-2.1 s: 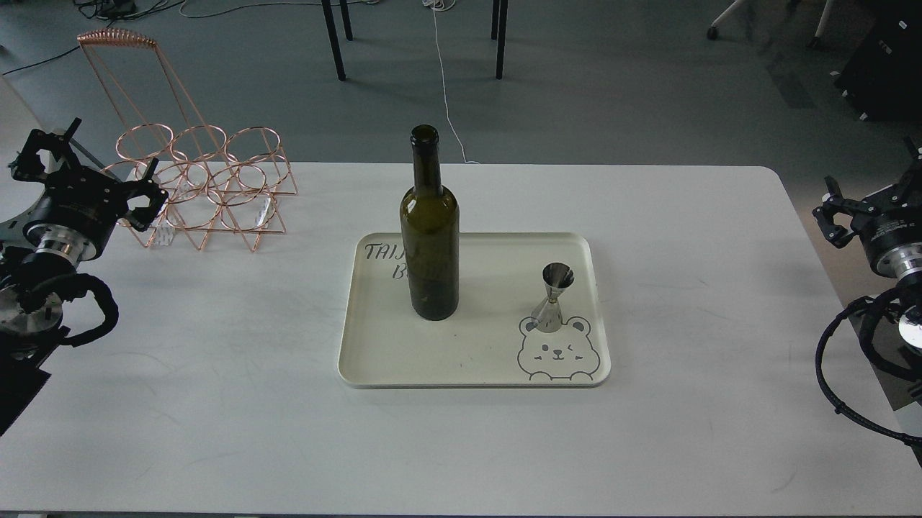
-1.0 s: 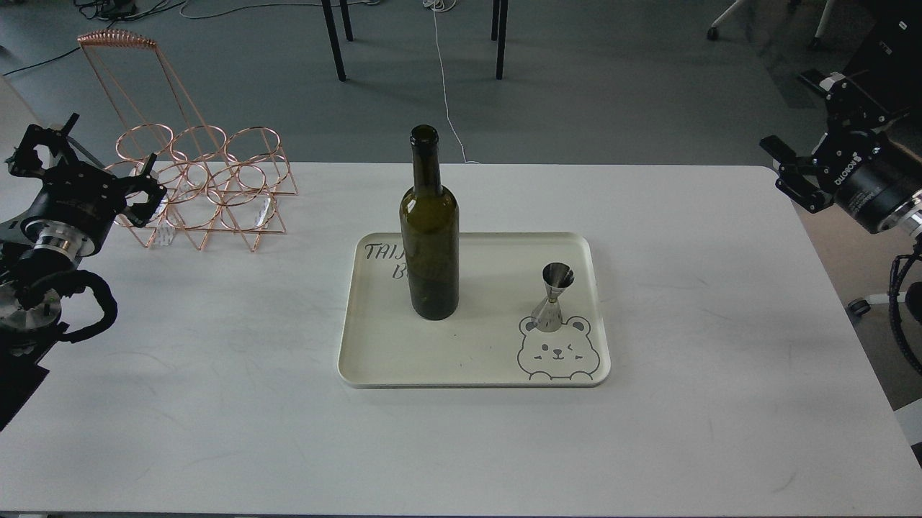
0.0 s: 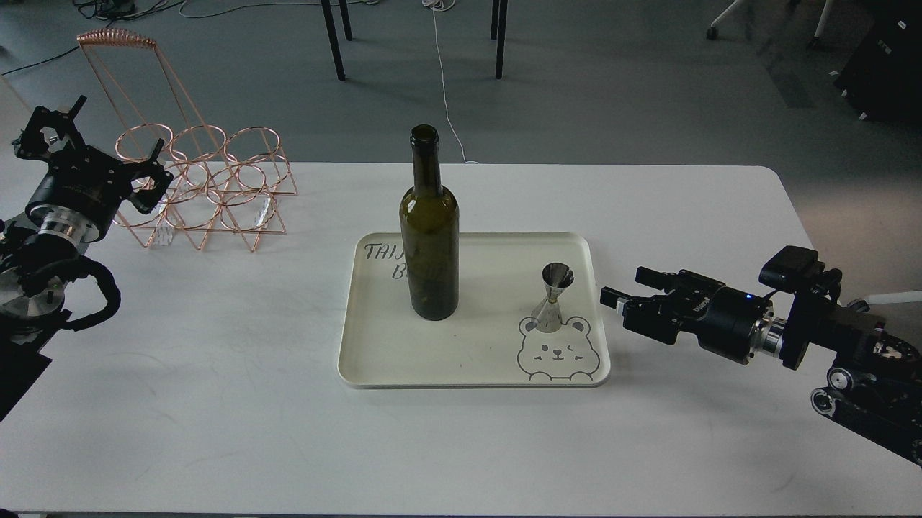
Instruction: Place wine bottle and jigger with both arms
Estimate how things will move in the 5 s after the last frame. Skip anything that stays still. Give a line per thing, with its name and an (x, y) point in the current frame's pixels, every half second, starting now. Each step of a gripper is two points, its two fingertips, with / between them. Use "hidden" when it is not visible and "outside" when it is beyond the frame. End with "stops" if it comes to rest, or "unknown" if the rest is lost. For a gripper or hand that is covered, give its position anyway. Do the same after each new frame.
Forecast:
steel jigger: (553, 296) (553, 296) (553, 296) (552, 296) (553, 292) (587, 267) (681, 231) (744, 269) (737, 288) (729, 300) (729, 301)
robot's left gripper: (85, 103)/(157, 141) (78, 101)/(151, 139) (70, 91)/(145, 129) (68, 73)/(144, 112) (67, 71)/(143, 110) (64, 69)/(141, 109) (60, 62)/(139, 103) (63, 60)/(141, 101) (48, 54)/(128, 96) (45, 49)/(126, 92) (38, 45)/(120, 88)
robot's right gripper: (603, 294)/(635, 276) (553, 300)/(579, 284) (529, 295)/(547, 283) (537, 293)/(550, 284) (541, 287)/(544, 285) (558, 264)/(560, 262) (683, 221)/(686, 219) (732, 262)/(736, 261) (724, 280)/(733, 277) (708, 292)/(735, 284) (773, 314)/(812, 303)

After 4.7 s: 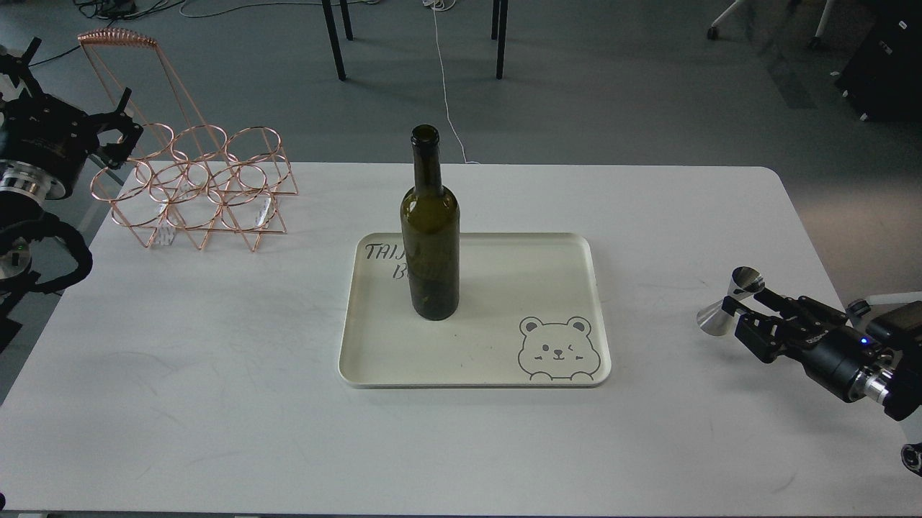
dark green wine bottle: (431, 235) (431, 235) (431, 235) (434, 233) (436, 232) (431, 236) (431, 235) (364, 180) (267, 114) (209, 91) (206, 105)
robot's left gripper: (41, 46)/(122, 89) (35, 28)/(116, 79) outside/(176, 62) (378, 127)/(341, 125) (469, 202)/(428, 159) (454, 185)/(414, 150) (453, 169)/(436, 155) (419, 126)/(413, 121) outside outside (194, 11)/(186, 7)
robot's right gripper: (724, 303)/(757, 293) (813, 236)/(856, 238) (880, 20)/(898, 57) outside/(899, 33) outside/(898, 33) outside/(905, 27) outside/(907, 26) outside/(907, 26) outside/(906, 24) outside/(909, 19) outside/(910, 19)

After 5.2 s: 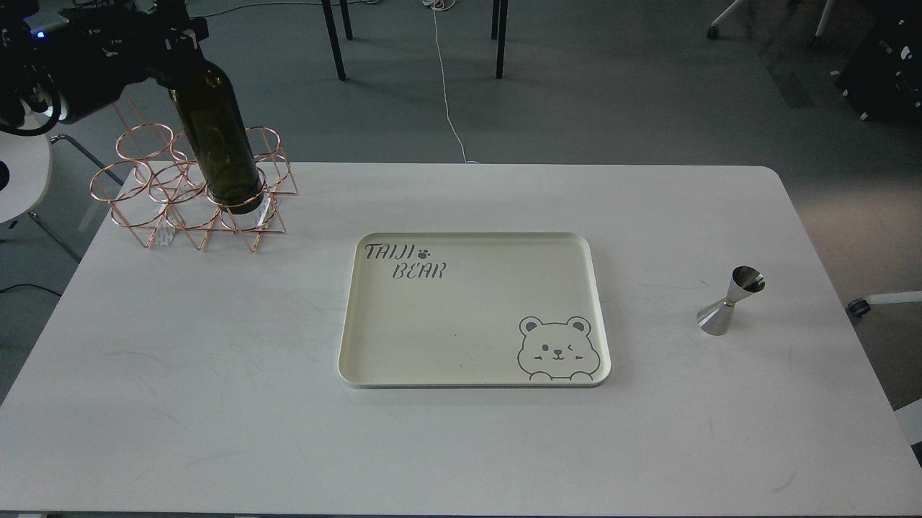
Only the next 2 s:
dark green wine bottle: (210, 114) (222, 155) stops
robot's left gripper: (202, 21)/(191, 16) (224, 87)/(184, 73) (200, 25)/(151, 33) outside outside/(65, 64)
robot's right gripper: outside/(911, 19) outside/(911, 20) outside/(911, 21) outside outside

